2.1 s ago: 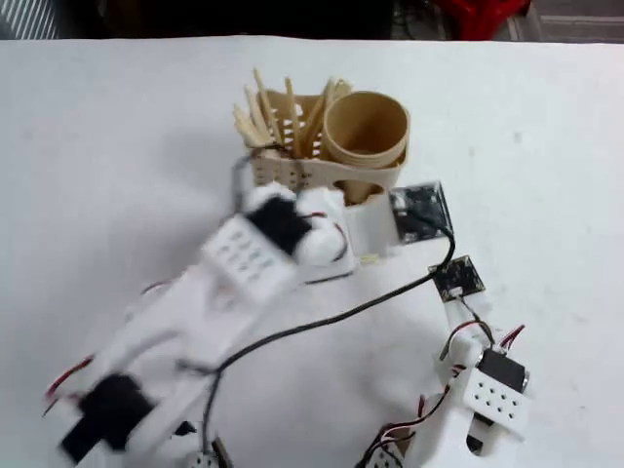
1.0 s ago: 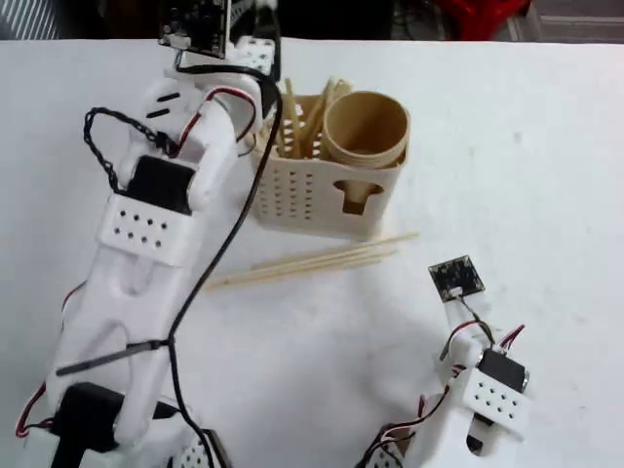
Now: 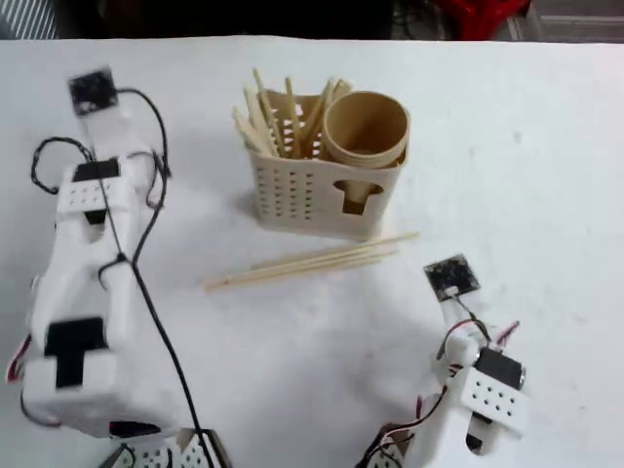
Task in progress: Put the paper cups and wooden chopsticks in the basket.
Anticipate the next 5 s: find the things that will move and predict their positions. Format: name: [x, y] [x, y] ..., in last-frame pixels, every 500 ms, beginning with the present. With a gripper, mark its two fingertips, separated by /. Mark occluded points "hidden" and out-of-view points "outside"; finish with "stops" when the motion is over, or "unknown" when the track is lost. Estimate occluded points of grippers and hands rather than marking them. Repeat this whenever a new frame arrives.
wooden chopstick: [308, 266] [308, 266] [308, 267] [306, 270] [305, 273] [298, 212] [291, 135] [284, 58] [277, 62] [273, 70] [285, 95]
wooden chopstick: [294, 274] [294, 274] [295, 275] [300, 283] [304, 290] stops
left gripper: [137, 161]/[166, 171] [130, 165]/[163, 170] [125, 168]/[161, 170] stops
right gripper: [439, 352]/[453, 346] [365, 318]/[376, 303] [305, 290]/[313, 268] [302, 289]/[306, 269] [298, 287]/[299, 269] [291, 219]/[294, 206] [284, 135]/[290, 127] [276, 51]/[287, 49] [269, 44]/[284, 41] [264, 58]/[282, 53] [269, 153]/[280, 142]

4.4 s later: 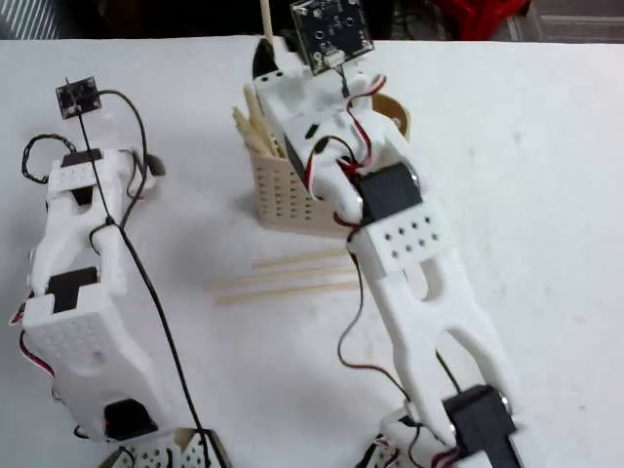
wooden chopstick: [271, 64] [283, 90] [294, 116] [303, 137] [303, 137] [303, 137] hidden hidden [298, 137] stops
wooden chopstick: [305, 292] [305, 292] [305, 292] [302, 274] [288, 187] [273, 99] [266, 74] [270, 92] [284, 138] stops
right gripper: [263, 39]/[283, 35] [268, 134]/[280, 124] [273, 229]/[278, 213] [277, 288]/[277, 268] [275, 202]/[279, 189] [273, 116]/[282, 109] [264, 62]/[282, 56] [263, 83]/[286, 73] [280, 229]/[291, 210] [277, 283]/[280, 260] [274, 278]/[278, 256]

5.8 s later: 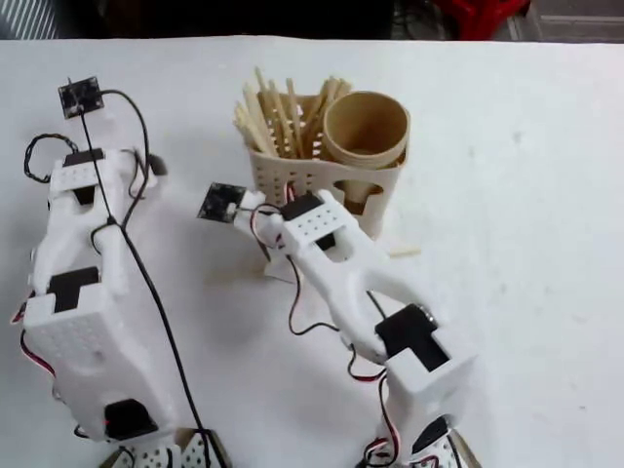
wooden chopstick: [292, 269] hidden hidden hidden hidden hidden hidden hidden [256, 65] [286, 92] [318, 135]
wooden chopstick: [336, 261] hidden hidden hidden [343, 310] stops
right gripper: [272, 272]/[276, 263] [273, 273]/[277, 265] [275, 274]/[278, 266] [279, 279]/[283, 271] [285, 284]/[288, 277] [285, 286]/[289, 278] [294, 262]/[298, 255] [258, 136]/[266, 131] [236, 44]/[246, 39] [251, 80]/[264, 72] [266, 158]/[280, 149]

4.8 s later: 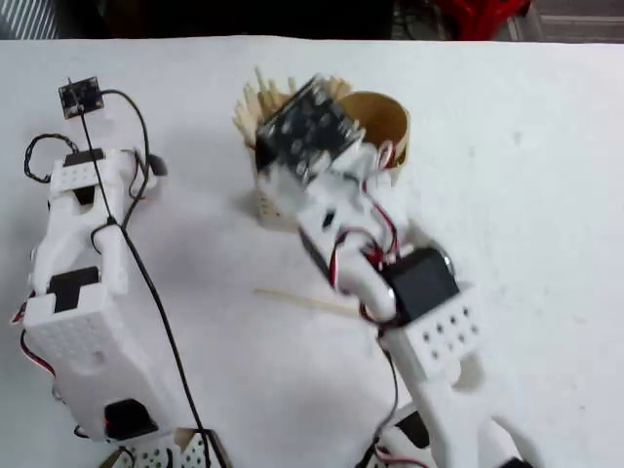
wooden chopstick: [343, 310] hidden hidden hidden [279, 142] [271, 54] [279, 93] [287, 127] [290, 138] stops
left gripper: [127, 168]/[165, 170] [127, 168]/[165, 170] [127, 168]/[165, 170] [127, 168]/[165, 170] [127, 168]/[165, 170] [127, 168]/[165, 170] [127, 168]/[165, 170] [115, 149]/[155, 150] [96, 115]/[142, 115] [101, 145]/[149, 144] [123, 220]/[169, 217]
right gripper: [261, 137]/[276, 127] [274, 190]/[285, 181] [287, 244]/[295, 236] [299, 297]/[304, 291] [272, 144]/[281, 138] [241, 0]/[251, 0] [248, 49]/[265, 41] [305, 118]/[322, 110] [378, 195]/[388, 191] [401, 250]/[409, 247] [400, 292]/[408, 288]

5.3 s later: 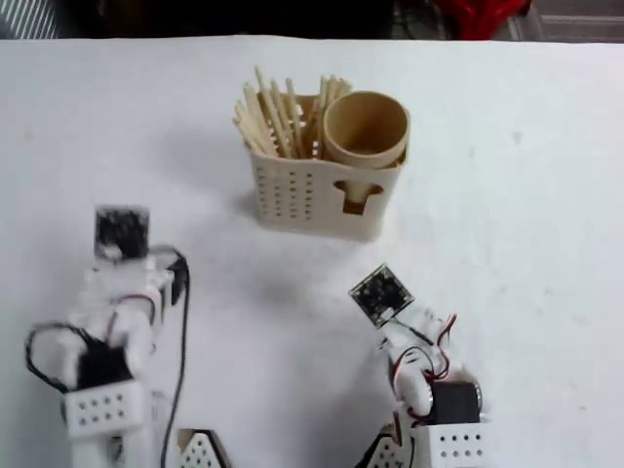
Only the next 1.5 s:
left gripper: [137, 265]/[181, 261] [154, 304]/[196, 307] stops

